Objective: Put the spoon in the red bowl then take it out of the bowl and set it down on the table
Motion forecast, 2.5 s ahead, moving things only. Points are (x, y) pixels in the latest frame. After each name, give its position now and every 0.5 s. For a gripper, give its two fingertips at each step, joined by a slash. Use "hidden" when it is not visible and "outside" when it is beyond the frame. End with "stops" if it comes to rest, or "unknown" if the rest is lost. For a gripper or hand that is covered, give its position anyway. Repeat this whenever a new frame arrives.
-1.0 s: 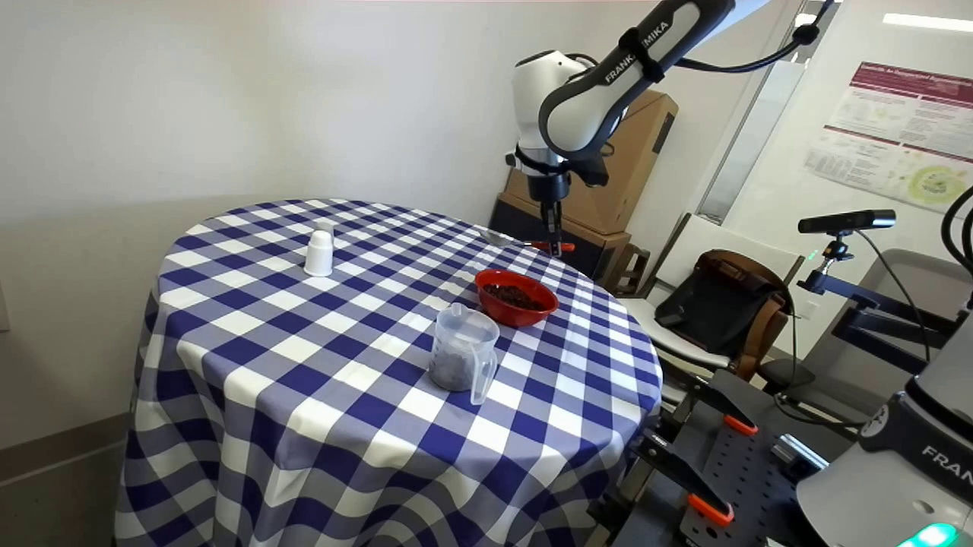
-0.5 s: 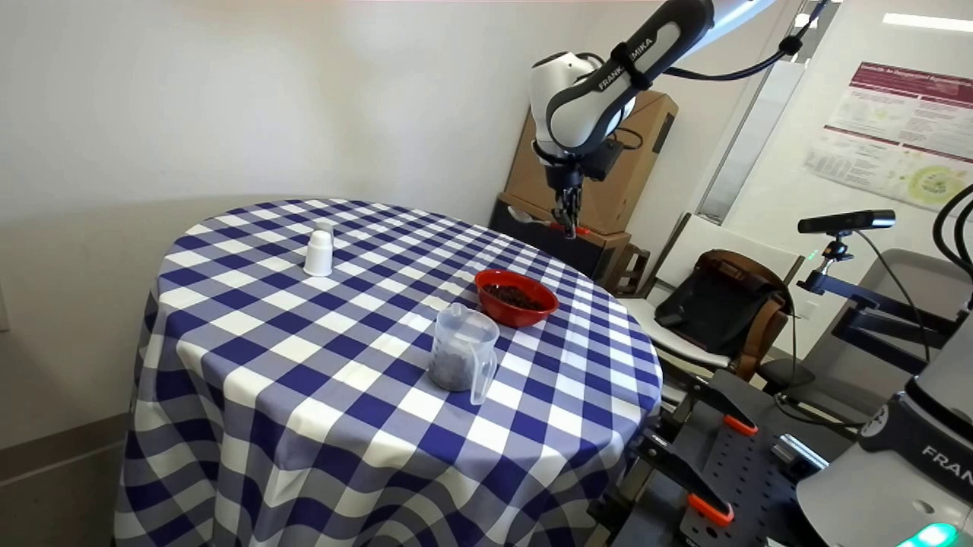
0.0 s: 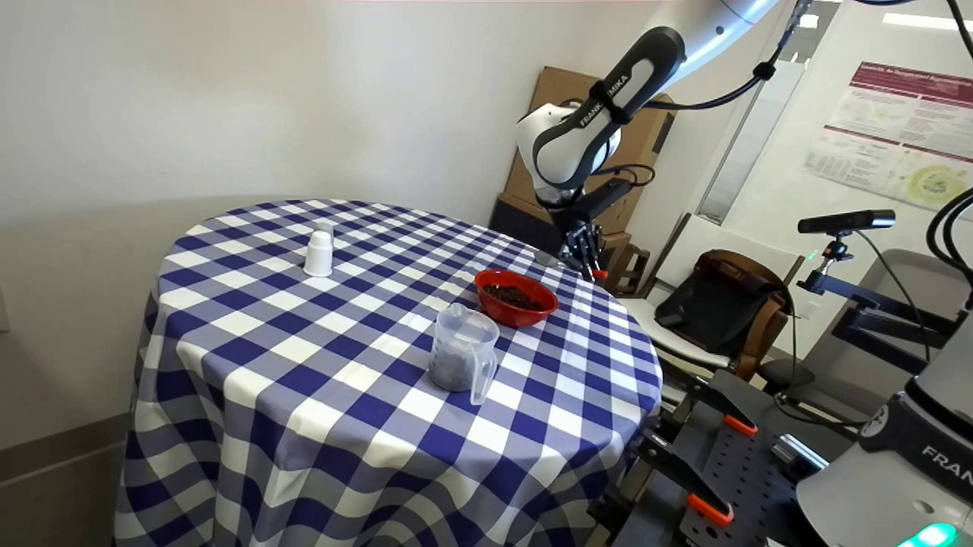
metal spoon with red handle: (570, 267) (580, 298) (585, 313) (588, 322) stops
gripper: (596, 274)/(592, 279) (606, 307)/(601, 311) (615, 317)/(611, 320) (619, 315)/(604, 327) (579, 240)/(554, 250) (572, 152)/(540, 161)

